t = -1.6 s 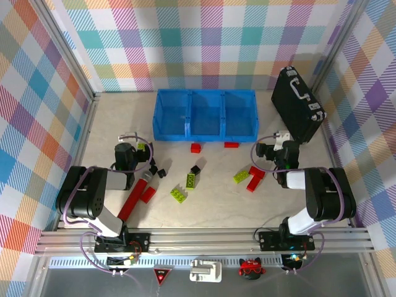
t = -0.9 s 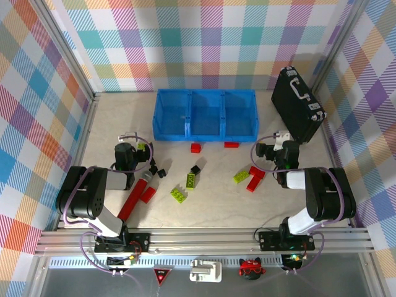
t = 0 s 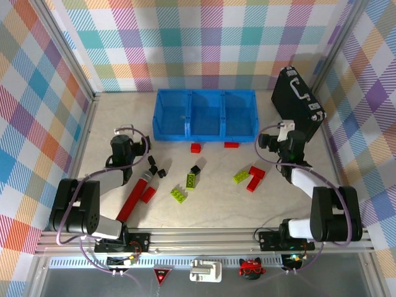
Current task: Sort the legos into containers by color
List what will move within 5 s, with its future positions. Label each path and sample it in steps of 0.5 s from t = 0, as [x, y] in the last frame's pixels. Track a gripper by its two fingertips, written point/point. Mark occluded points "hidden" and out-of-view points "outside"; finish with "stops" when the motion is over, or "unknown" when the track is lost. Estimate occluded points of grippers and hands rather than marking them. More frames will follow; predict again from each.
red lego brick: [254, 183] [254, 183] [254, 183] [254, 183] [254, 183] [254, 183] [254, 183] [254, 184] [253, 177] [245, 148] [239, 128]
robot's left gripper: [123, 139]/[144, 137] [119, 134]/[140, 126] [130, 147]/[150, 140] [130, 150]/[151, 146] [132, 151]/[153, 150] [128, 154]/[149, 153] [127, 153]/[148, 152] [128, 153]/[149, 152] [127, 151]/[149, 149] [128, 149]/[149, 148] [126, 147]/[148, 146]
robot's right gripper: [263, 134]/[284, 134] [266, 133]/[284, 138] [261, 148]/[277, 153] [256, 164]/[269, 169] [255, 176]/[265, 181] [252, 179]/[261, 184] [249, 180]/[259, 185] [250, 182]/[258, 187] [251, 180]/[257, 184] [242, 146]/[249, 149] [235, 121]/[242, 122]

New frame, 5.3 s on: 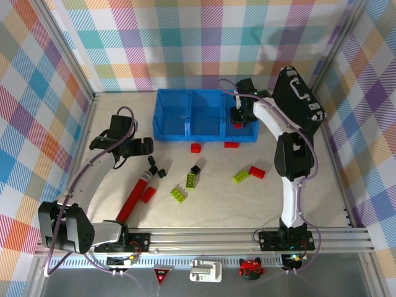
small black lego brick: [152, 160] [152, 160] [152, 160] [152, 160] [152, 160] [152, 160] [151, 160] [153, 152] [162, 131] [171, 125] [173, 126]
robot's left gripper: [126, 148]/[147, 146] [126, 148]/[147, 146] [127, 150]/[148, 149] [136, 149]/[150, 147] [144, 155]/[153, 153] [146, 159]/[155, 157] [149, 160]/[153, 159] [149, 152]/[153, 151] [159, 130]/[162, 129] [169, 124]/[172, 124] [170, 125]/[175, 125]
robot's right gripper: [234, 122]/[241, 121] [233, 132]/[241, 132] [234, 117]/[244, 116] [238, 128]/[249, 129] [241, 139]/[252, 139] [241, 140]/[252, 140] [242, 138]/[252, 139] [243, 138]/[254, 139] [244, 140]/[256, 141] [247, 142]/[258, 144] [249, 144]/[261, 145]

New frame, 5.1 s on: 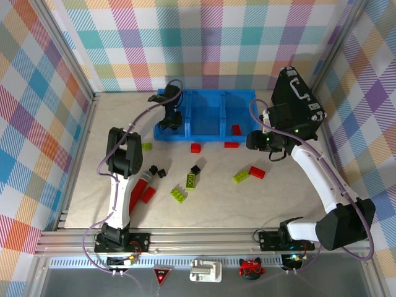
robot's left gripper: [170, 125]/[175, 125] [167, 116]/[173, 116] [161, 135]/[168, 135] [161, 143]/[168, 142] [160, 142]/[167, 141] [160, 143]/[167, 142] [160, 143]/[167, 142] [159, 143]/[167, 142] [159, 144]/[167, 143] [157, 147]/[164, 146] [153, 148]/[161, 147]
robot's right gripper: [249, 143]/[261, 144] [250, 148]/[262, 150] [250, 160]/[261, 162] [244, 168]/[256, 168] [235, 171]/[248, 167] [234, 176]/[248, 170] [233, 180]/[247, 173] [233, 183]/[246, 177] [234, 179]/[246, 174] [228, 157]/[241, 151] [209, 134]/[221, 129]

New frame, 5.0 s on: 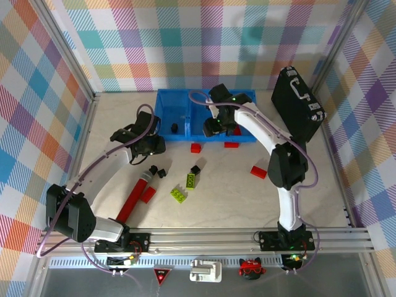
robot's left gripper: [153, 148]/[161, 147] [151, 148]/[159, 147] [151, 149]/[159, 148] [151, 150]/[159, 149] [151, 153]/[159, 152] [150, 160]/[159, 157] [156, 166]/[165, 162] [159, 170]/[168, 166] [156, 170]/[166, 166] [155, 175]/[166, 171] [157, 174]/[166, 171]
robot's right gripper: [209, 134]/[221, 130] [199, 129]/[211, 127] [197, 129]/[211, 127] [195, 123]/[210, 121] [201, 117]/[217, 116] [209, 128]/[227, 126] [218, 125]/[235, 123] stops

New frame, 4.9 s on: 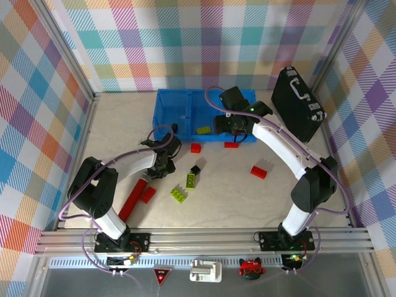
small black lego brick: [161, 174] [162, 173] [164, 169] hidden hidden hidden [179, 131] stops
robot's left gripper: [157, 175]/[166, 171] [158, 174]/[166, 171] [161, 168]/[167, 166] [163, 140]/[169, 138] [170, 126]/[175, 124] [171, 130]/[179, 127] [170, 121]/[179, 119] [162, 129]/[171, 126] [158, 131]/[168, 128] stops
robot's right gripper: [219, 127]/[236, 126] [219, 127]/[237, 126] [221, 128]/[238, 126] [227, 134]/[245, 132] [242, 145]/[260, 145] [246, 147]/[265, 146] [247, 154]/[266, 154] [249, 157]/[268, 162] [250, 160]/[270, 170] [248, 164]/[266, 174] [249, 167]/[265, 176]

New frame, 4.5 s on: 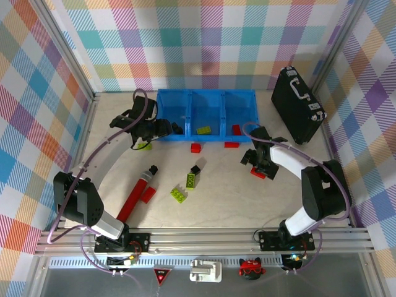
red lego brick: [259, 172] [258, 166] [257, 161] [256, 155] hidden hidden hidden hidden hidden hidden [244, 121]
robot's left gripper: [158, 133]/[168, 130] [157, 133]/[167, 130] [157, 133]/[167, 129] [154, 137]/[164, 133] [150, 140]/[161, 137] [147, 143]/[158, 139] [146, 143]/[157, 140] [146, 145]/[157, 141] [152, 148]/[163, 145] [169, 157]/[179, 155] [183, 173]/[193, 172]
robot's right gripper: [248, 164]/[266, 174] [249, 167]/[266, 176] [251, 169]/[264, 175] [250, 153]/[263, 160] [240, 124]/[252, 132] [241, 115]/[247, 127] [241, 116]/[246, 130] [239, 113]/[246, 128] [228, 115]/[244, 124] [231, 132]/[248, 137] [235, 134]/[252, 139]

